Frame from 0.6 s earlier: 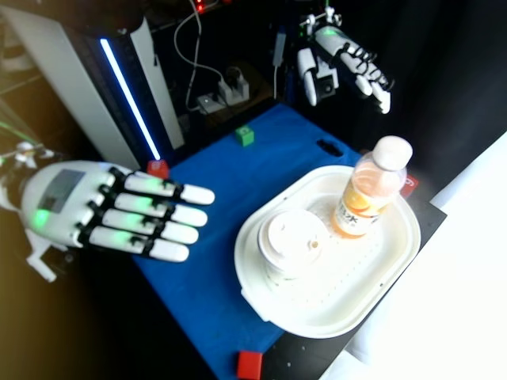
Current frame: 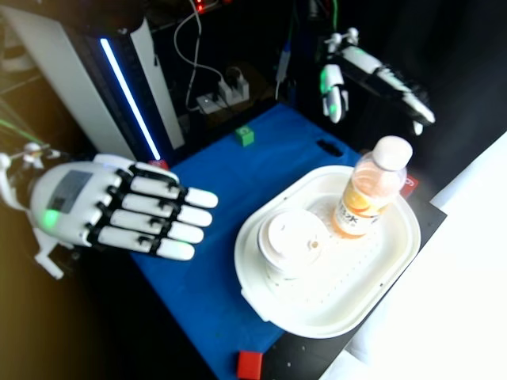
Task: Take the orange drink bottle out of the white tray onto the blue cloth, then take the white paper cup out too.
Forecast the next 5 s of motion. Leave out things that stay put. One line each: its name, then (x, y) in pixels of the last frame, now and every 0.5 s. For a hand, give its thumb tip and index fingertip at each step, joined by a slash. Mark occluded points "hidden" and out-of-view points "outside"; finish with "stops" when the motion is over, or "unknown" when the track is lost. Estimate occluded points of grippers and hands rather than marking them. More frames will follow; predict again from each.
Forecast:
orange drink bottle: (369, 190) (364, 190) (358, 189) (328, 154) (292, 110) (283, 119) (280, 140) stops
left robot hand: (177, 180)/(216, 200) (174, 185)/(213, 208) (172, 191)/(211, 215) (172, 193)/(209, 219) (171, 194)/(208, 221) (170, 195)/(207, 223) (170, 196)/(205, 226) (180, 177)/(216, 197) (273, 192)/(336, 203) (305, 225)/(356, 249) (290, 213)/(343, 242)
right robot hand: (335, 120)/(432, 120) (329, 151)/(417, 154) (324, 181)/(401, 187) (297, 155)/(360, 169) (265, 114)/(313, 138) (258, 109)/(323, 136) (257, 113)/(348, 141) (297, 100)/(379, 105) (303, 103)/(383, 102) (299, 105)/(377, 108) (300, 106)/(378, 108)

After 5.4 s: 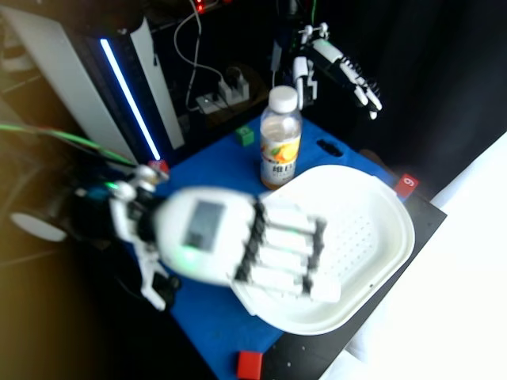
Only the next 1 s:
white paper cup with lid: (276, 237) (214, 177) (193, 189)
left robot hand: (279, 204)/(333, 236) (212, 139)/(257, 142) (189, 162)/(231, 180)

